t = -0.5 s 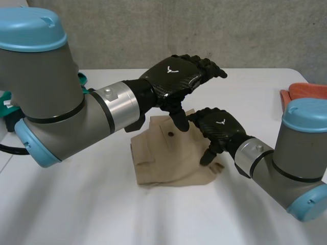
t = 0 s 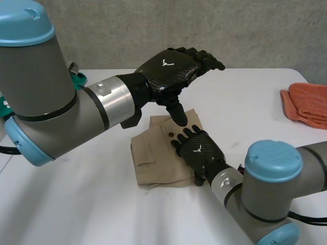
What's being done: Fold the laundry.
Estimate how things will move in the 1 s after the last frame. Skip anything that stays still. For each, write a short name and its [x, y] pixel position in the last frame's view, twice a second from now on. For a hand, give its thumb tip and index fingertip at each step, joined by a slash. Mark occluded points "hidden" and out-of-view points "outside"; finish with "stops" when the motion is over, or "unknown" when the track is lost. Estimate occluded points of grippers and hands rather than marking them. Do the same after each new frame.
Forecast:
folded khaki shorts: [174, 151] [167, 147] [200, 71]
left black robot hand: [183, 124]/[223, 68] [182, 123]/[222, 68] [172, 107]/[209, 46]
right black robot hand: [199, 184]/[173, 142] [186, 155]/[170, 129] [220, 70]/[214, 40]

